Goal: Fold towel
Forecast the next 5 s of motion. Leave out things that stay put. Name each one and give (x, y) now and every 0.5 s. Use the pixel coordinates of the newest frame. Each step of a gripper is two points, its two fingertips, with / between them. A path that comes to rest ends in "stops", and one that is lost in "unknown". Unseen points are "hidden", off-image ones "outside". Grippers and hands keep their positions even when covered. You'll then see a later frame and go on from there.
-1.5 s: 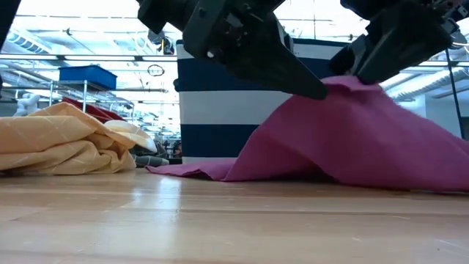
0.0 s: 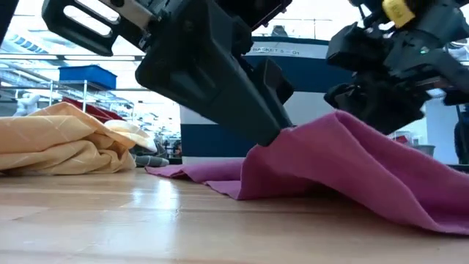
magenta cloth towel: (352, 172) (349, 184) (351, 173) (356, 183) (359, 194) (359, 192) (359, 192) (359, 188) (359, 182) (368, 180) (380, 179)
robot's left gripper: (291, 151)/(265, 140) (218, 203)/(184, 198) (254, 180)/(236, 180) (225, 188)/(202, 183) (237, 178)/(223, 178) (241, 173)/(229, 173) (264, 156)/(250, 153) (271, 139)/(258, 138) (259, 30)/(247, 23) (241, 33)/(226, 25) (250, 57)/(236, 52)
robot's right gripper: (345, 155)/(334, 153) (355, 180)/(346, 176) (375, 125)/(354, 135) (426, 196)/(386, 200) outside/(452, 169) (332, 163)/(318, 153) (302, 182)/(293, 169) (272, 139)/(272, 139) (303, 127)/(303, 126) (328, 126)/(326, 112) (339, 93)/(339, 85)

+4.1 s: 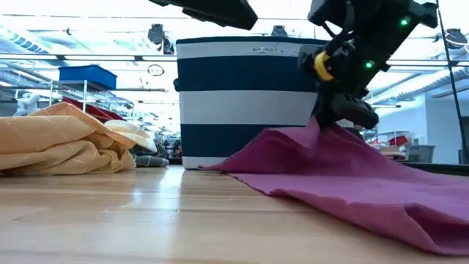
magenta cloth towel: (359, 180) (371, 180) (383, 179) (395, 179) (407, 180) (409, 183) stops
robot's left gripper: (253, 26)/(240, 18) (241, 32)/(226, 23) (249, 57)/(235, 51) (248, 46)/(232, 38) (253, 44)/(238, 37) (257, 45)/(243, 37) (287, 137)/(271, 142) (316, 157)/(303, 171) (311, 175)/(295, 190) (327, 179)/(312, 197) (321, 194)/(321, 194)
robot's right gripper: (309, 130)/(309, 128) (331, 121)/(330, 107) (348, 101)/(346, 93) (392, 120)/(387, 108) (429, 128)/(421, 119) (451, 116)/(444, 107) outside/(456, 85) outside outside outside outside

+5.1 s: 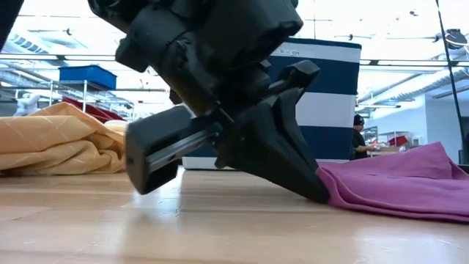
magenta cloth towel: (412, 183) (412, 183) (418, 189) (412, 163) (407, 152) (407, 152) (411, 168) (414, 178) (414, 178) (414, 178) (408, 179)
robot's left gripper: (322, 192)/(321, 192) (319, 193)/(319, 193) (301, 205)/(301, 205) (321, 110)/(321, 110) (332, 92)/(332, 92) (328, 89)/(328, 89) (319, 111)/(320, 114) (323, 112)/(324, 116) (327, 154)/(321, 159) (328, 154)/(320, 155) (305, 197)/(296, 199)
robot's right gripper: outside outside outside outside outside outside outside outside outside outside/(464, 117) (450, 118)/(444, 118)

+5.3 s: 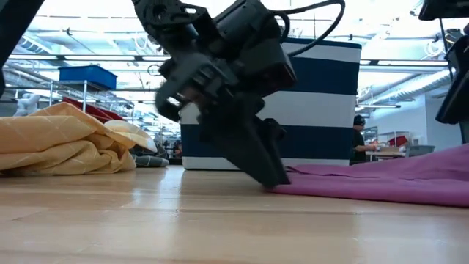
magenta cloth towel: (399, 180) (377, 182) (375, 182) (366, 183) (363, 183) (363, 184) (363, 185) (363, 185) (362, 184) (359, 182) (355, 172)
robot's left gripper: (260, 227)/(243, 228) (214, 241)/(192, 238) (216, 232)/(194, 228) (226, 164)/(204, 152) (240, 158)/(218, 148) (270, 154)/(259, 157) (272, 157)/(253, 157) (271, 177)/(255, 179) (262, 206)/(254, 208) (252, 193)/(251, 193) (246, 161)/(246, 161)
robot's right gripper: (451, 122)/(443, 122) outside/(459, 161) outside outside outside/(451, 138) (424, 155)/(413, 151) (425, 173)/(414, 166) (424, 202)/(415, 190) (423, 204)/(422, 203) (423, 184)/(423, 184) (420, 153)/(420, 153)

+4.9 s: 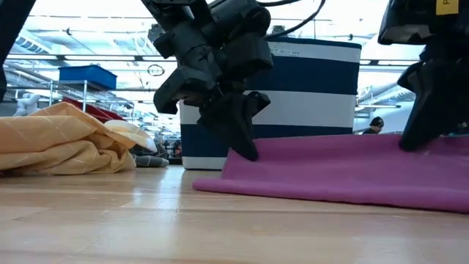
magenta cloth towel: (355, 173) (354, 167) (339, 143) (325, 127) (312, 113) (301, 108) (297, 127) (294, 144) (307, 121) (287, 97) (287, 116)
robot's left gripper: (246, 161)/(246, 161) (249, 161)/(248, 161) (255, 116)/(255, 116) (256, 56)/(256, 56) (247, 51)/(247, 51) (222, 47)/(221, 47) (212, 91)/(211, 91) (205, 120)/(205, 120) (198, 103)/(196, 102) (176, 7)/(173, 5) (151, 26)/(147, 23)
robot's right gripper: (419, 152)/(419, 152) (404, 142)/(404, 142) (386, 108)/(386, 108) (361, 35)/(361, 35) (357, 27)/(357, 27) (381, 29)/(381, 29) (373, 39)/(373, 39) (350, 110)/(350, 110) (371, 34)/(371, 34) (388, 30)/(388, 30) (409, 23)/(409, 23)

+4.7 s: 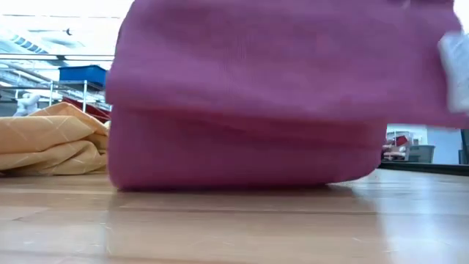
magenta cloth towel: (275, 88) (293, 131) (289, 139) (282, 139) (273, 122) (279, 133) (267, 142) (220, 199) (220, 199) (220, 199) (224, 197)
robot's left gripper: outside (145, 71)/(142, 69) (152, 69)/(149, 67) (228, 93)/(228, 94) (215, 71)/(214, 71) (205, 97)/(204, 97) (206, 93)/(204, 93) (119, 38)/(78, 23) (152, 112)/(128, 109) (136, 193)/(112, 195) (145, 187)/(121, 189)
robot's right gripper: outside (415, 60)/(415, 60) (417, 56)/(417, 56) (332, 103)/(332, 103) (331, 75)/(331, 75) (344, 110)/(344, 110) (348, 100)/(348, 100) outside/(410, 63) (342, 79)/(317, 88) (300, 163)/(280, 165) (299, 209)/(280, 204)

